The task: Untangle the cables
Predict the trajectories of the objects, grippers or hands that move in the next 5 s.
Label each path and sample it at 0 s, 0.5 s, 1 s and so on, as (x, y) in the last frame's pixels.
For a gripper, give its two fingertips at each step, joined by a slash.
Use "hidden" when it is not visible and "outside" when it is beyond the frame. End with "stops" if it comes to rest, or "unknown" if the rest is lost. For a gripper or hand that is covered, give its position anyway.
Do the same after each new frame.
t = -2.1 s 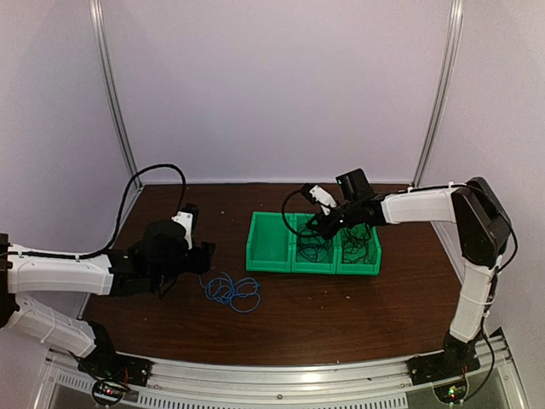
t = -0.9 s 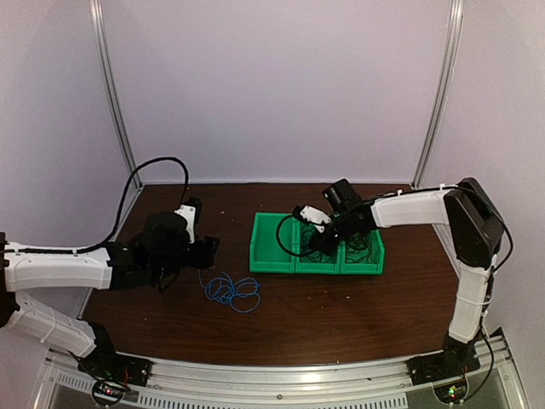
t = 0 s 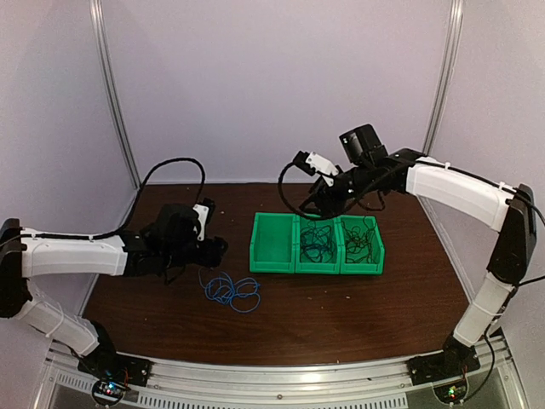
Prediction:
light blue cable: (223, 288) (223, 288) (223, 288) (223, 288) (227, 272) (228, 265) (236, 256) (233, 252) (242, 299) (281, 297) (287, 296)
light blue cable: (238, 294) (238, 294) (238, 294) (238, 294) (237, 271) (233, 256) (235, 261) (236, 250) (255, 281) (285, 291) (290, 291)
robot's left gripper: (206, 240)/(227, 246) (202, 251)/(219, 255) (192, 261)/(208, 263) (187, 259)/(203, 260) (192, 254)/(206, 258) (202, 240)/(212, 248) (224, 255)/(229, 259) (227, 271)/(230, 273) (216, 277)/(223, 280) (220, 281)/(230, 290) (264, 298)/(272, 308)
robot's right gripper: (301, 209)/(309, 194) (274, 263)/(275, 247) (248, 286)/(248, 272) (247, 285)/(248, 279) (236, 248)/(236, 248) (232, 230)/(232, 230) (231, 234)/(231, 234) (231, 223)/(231, 223) (252, 230)/(252, 230) (293, 265)/(293, 265) (294, 261)/(294, 261)

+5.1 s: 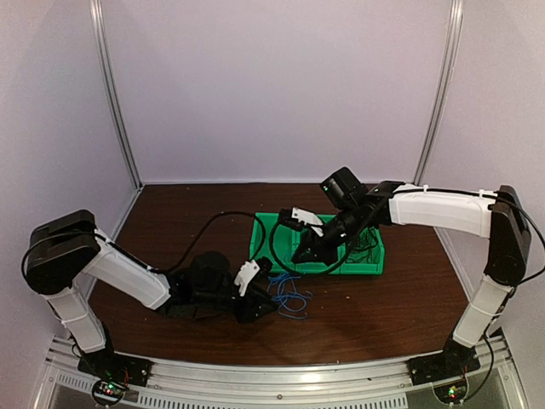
light blue cable: (287, 297) (285, 297) (278, 300) (238, 277) (203, 252) (210, 240) (228, 209) (246, 220) (265, 231) (278, 239) (276, 241)
light blue cable: (290, 291) (296, 283) (307, 265) (351, 215) (385, 195) (357, 234) (340, 293) (337, 294) (335, 294) stops
robot's left gripper: (271, 298)/(277, 307) (285, 299)/(288, 304) (280, 301)/(280, 302) (226, 277)/(226, 277) (200, 253)/(200, 253) (201, 230)/(201, 230) (229, 180)/(229, 180) (269, 197)/(269, 197) (275, 220)/(276, 220) (291, 224)/(291, 225) (270, 228)/(270, 228)
robot's right gripper: (294, 261)/(294, 261) (296, 257)/(296, 257) (310, 232)/(310, 232) (380, 170)/(380, 170) (405, 165)/(405, 165) (358, 214)/(358, 214) (341, 269)/(341, 269) stops

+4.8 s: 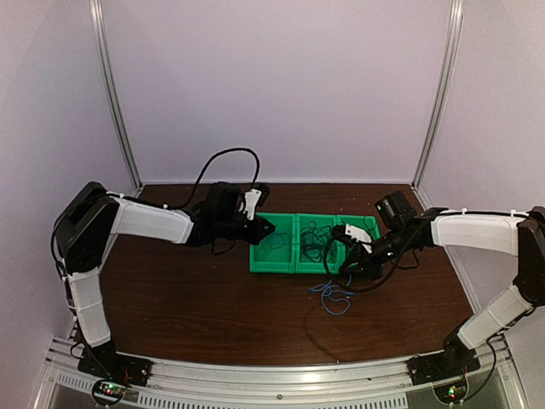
light blue cable: (333, 295) (333, 295) (325, 280) (319, 267) (314, 265) (316, 267) (316, 268) (302, 248) (288, 228) (275, 210) (276, 222)
robot's left gripper: (274, 229)/(274, 229) (272, 224)/(273, 224) (260, 218)/(271, 225) (280, 245)/(287, 257) (291, 249)/(297, 262) (308, 262)/(311, 274) (311, 266)/(313, 272) (309, 264)/(310, 264) (283, 228)/(283, 228) (268, 212)/(268, 213) (276, 217)/(276, 217)
robot's right gripper: (340, 272)/(340, 272) (340, 272)/(340, 272) (339, 272)/(339, 272) (331, 239)/(331, 239) (323, 238)/(323, 238) (321, 239)/(321, 239) (321, 238)/(321, 238) (325, 241)/(325, 241) (349, 251)/(350, 243) (360, 238)/(363, 231) (360, 238)/(363, 231)

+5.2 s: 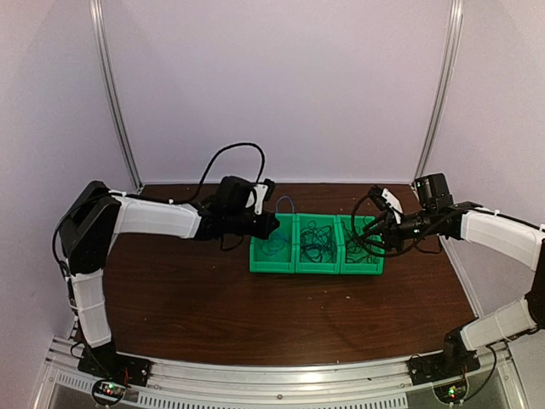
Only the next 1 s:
light blue cable: (278, 228) (275, 237) (273, 245)
robot's left gripper: (278, 225)/(278, 225) (275, 232)/(275, 232) (271, 240)/(278, 238)

